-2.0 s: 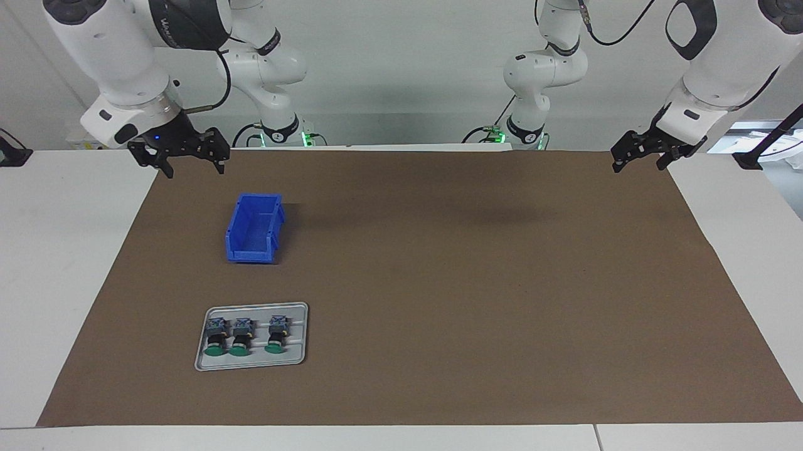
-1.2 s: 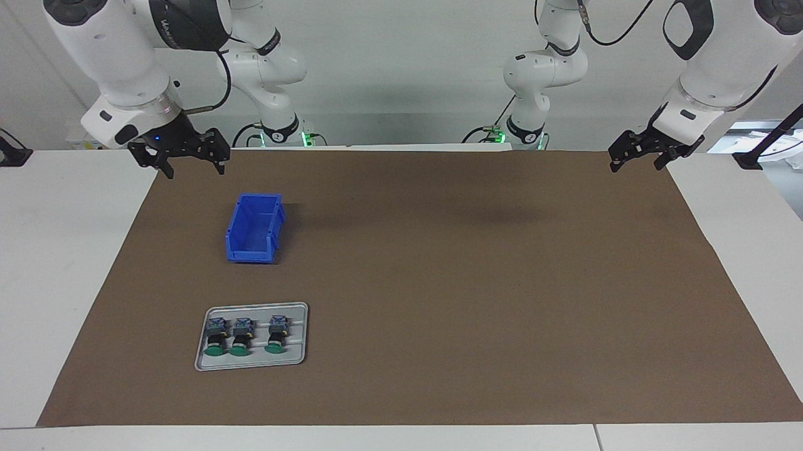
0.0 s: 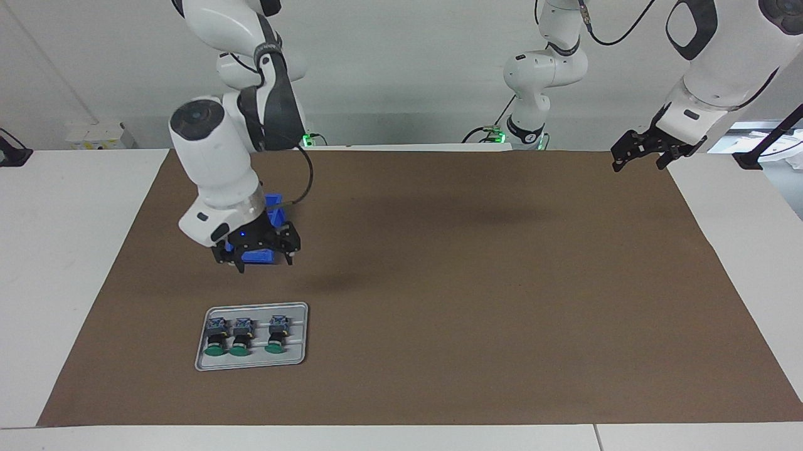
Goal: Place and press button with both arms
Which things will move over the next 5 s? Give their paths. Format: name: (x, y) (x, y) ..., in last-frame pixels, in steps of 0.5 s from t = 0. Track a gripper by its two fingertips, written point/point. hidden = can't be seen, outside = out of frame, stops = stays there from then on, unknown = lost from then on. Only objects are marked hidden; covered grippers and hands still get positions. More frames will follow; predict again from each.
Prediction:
green push button: (276, 333) (276, 333) (276, 333) (276, 333) (279, 332) (288, 321) (343, 287) (382, 266) (390, 262) (398, 258) (401, 257)
robot's right gripper: (244, 269)/(288, 262) (259, 322)/(299, 316) (255, 331)/(293, 326) (260, 331)/(295, 326) (270, 331)/(288, 328) (270, 321)/(287, 318) (336, 282)/(352, 283) (403, 240)/(417, 245) (407, 241)/(413, 253) (405, 250)/(408, 262) (405, 244)/(410, 267)

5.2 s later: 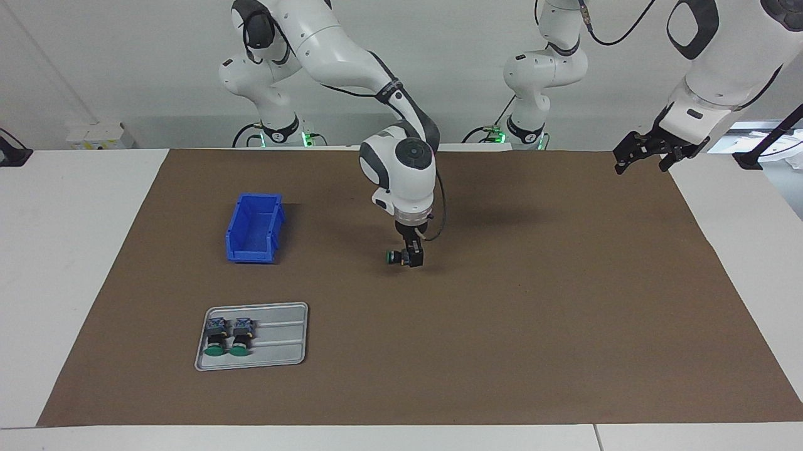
robot's left gripper: (621, 170)/(662, 167) (621, 174)/(658, 166) (590, 187)/(620, 169) (536, 208)/(557, 181) (485, 232)/(497, 200) (436, 249)/(442, 217) (407, 260)/(410, 229) (400, 270)/(401, 240) (398, 273)/(398, 245) (397, 271)/(397, 251) (396, 267)/(396, 257)
robot's right gripper: (406, 240)/(413, 266) (371, 226)/(381, 255) (276, 202)/(303, 225) (184, 175)/(223, 184) (182, 167)/(224, 171) stops

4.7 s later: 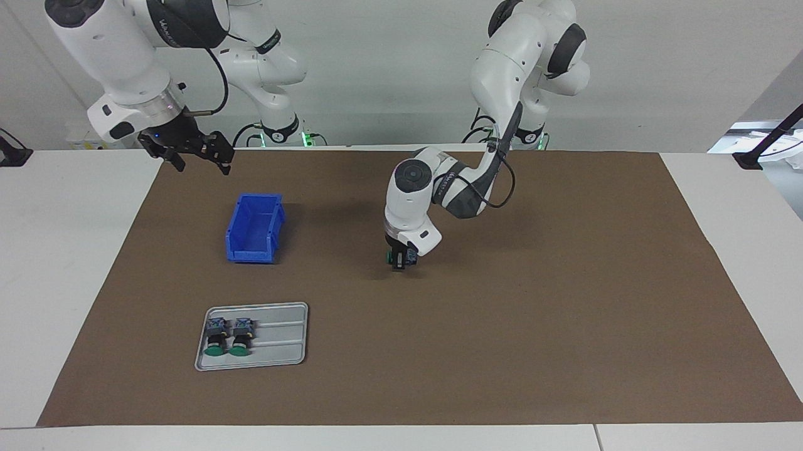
green push button: (401, 257) (406, 256) (411, 256) (412, 250) (410, 246) (412, 244) (420, 244) (424, 243) stops
robot's left gripper: (396, 270)/(396, 253) (397, 267)/(397, 257) (405, 265)/(405, 254) (411, 250)/(411, 239) (406, 254)/(406, 244) (402, 247)/(401, 237) (411, 248)/(410, 238) (423, 250)/(421, 240) (420, 244)/(418, 234) stops

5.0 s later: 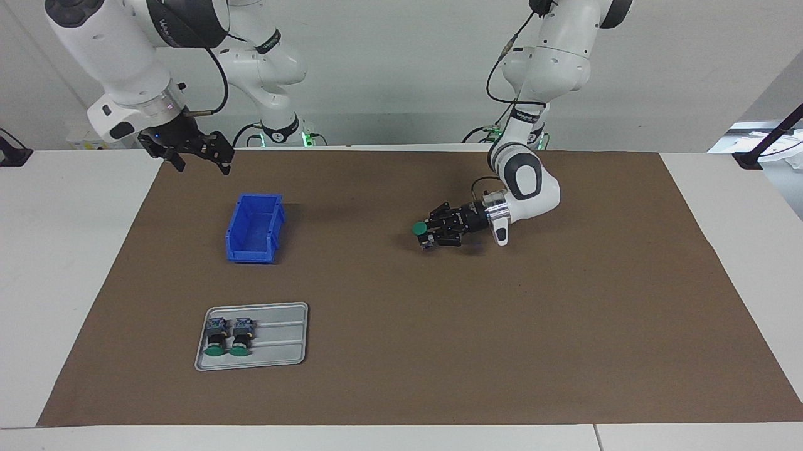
robot's left gripper: (420, 240)/(418, 232) (420, 240)/(418, 232) (420, 240)/(418, 231) (422, 241)/(419, 230) (426, 246)/(421, 230) (435, 252)/(426, 227) (444, 248)/(435, 225) (462, 243)/(460, 221) (483, 244)/(491, 227) (498, 237)/(517, 223) (493, 235)/(520, 223)

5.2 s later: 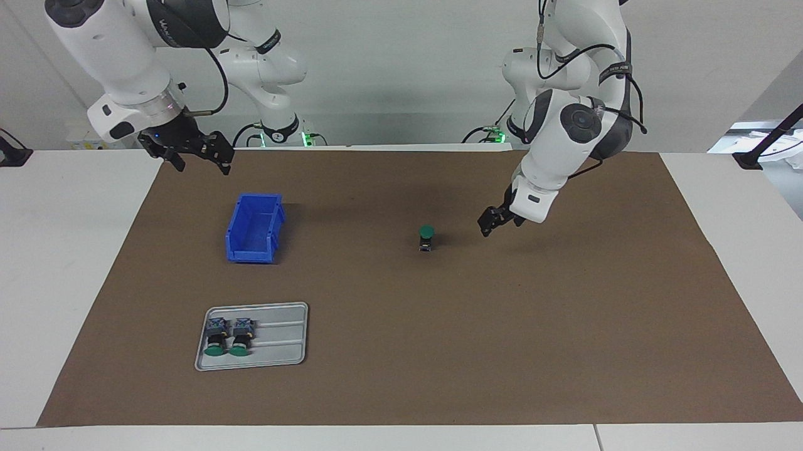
robot's left gripper: (486, 234)/(516, 224) (475, 231)/(495, 226) (449, 229)/(454, 228) (436, 232)/(436, 232) (431, 235)/(431, 235) (428, 235)/(428, 235) (429, 237)/(429, 237) (430, 236)/(431, 235) (451, 237)/(463, 232) (496, 237)/(527, 225) (563, 213)/(598, 206)
robot's right gripper: (184, 168)/(226, 171) (184, 168)/(226, 171) (184, 168)/(226, 171) (184, 168)/(226, 171) (184, 168)/(226, 171) (184, 168)/(226, 171) (184, 168)/(226, 171) (184, 168)/(226, 171) (184, 168)/(226, 171) (200, 164)/(243, 164) (292, 175)/(334, 173)

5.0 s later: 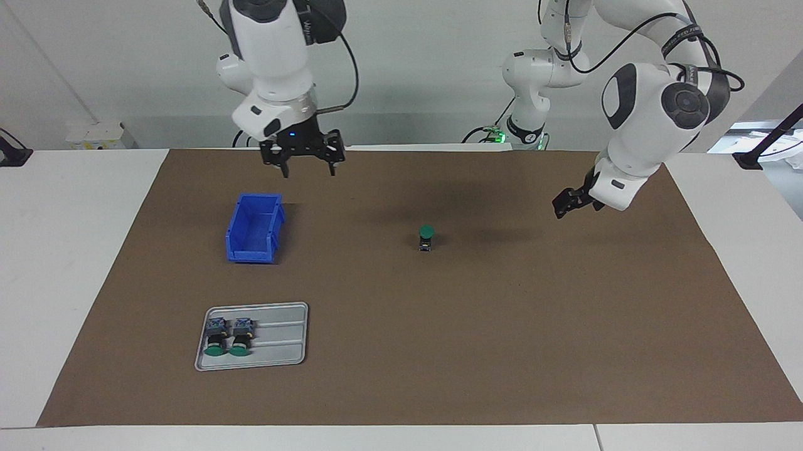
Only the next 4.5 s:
green push button: (425, 238) (425, 238) (425, 238) (425, 238) (425, 238) (416, 237) (391, 235) (308, 224) (246, 218) (252, 227)
robot's left gripper: (557, 216)/(592, 208) (603, 186)/(638, 179) (616, 166)/(653, 159) (615, 164)/(653, 159) (622, 164)/(662, 158) stops
robot's right gripper: (279, 174)/(322, 172) (382, 193)/(421, 195) (427, 211)/(461, 215) (416, 231)/(449, 234) (411, 238)/(443, 241) (413, 242)/(432, 244) (406, 240)/(419, 241) (298, 226)/(313, 224) (241, 221)/(255, 220) (248, 229)/(261, 228)

